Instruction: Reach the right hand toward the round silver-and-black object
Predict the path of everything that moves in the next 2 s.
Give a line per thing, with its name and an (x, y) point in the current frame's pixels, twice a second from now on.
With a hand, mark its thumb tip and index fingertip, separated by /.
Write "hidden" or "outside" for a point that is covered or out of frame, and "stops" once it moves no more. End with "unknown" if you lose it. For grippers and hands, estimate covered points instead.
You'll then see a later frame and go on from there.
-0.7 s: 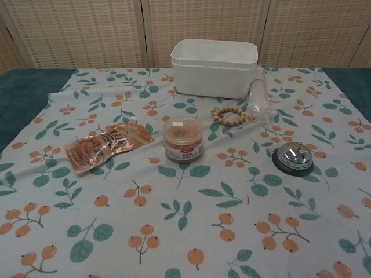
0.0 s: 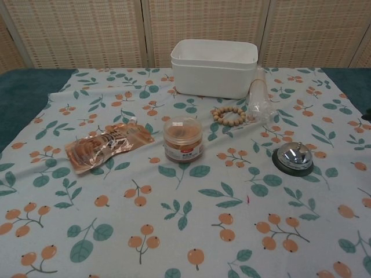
right robot hand: (370, 139)/(361, 117) (355, 143)/(309, 125) (327, 150)/(286, 133) (338, 142)/(300, 122) (370, 110)/(336, 90)

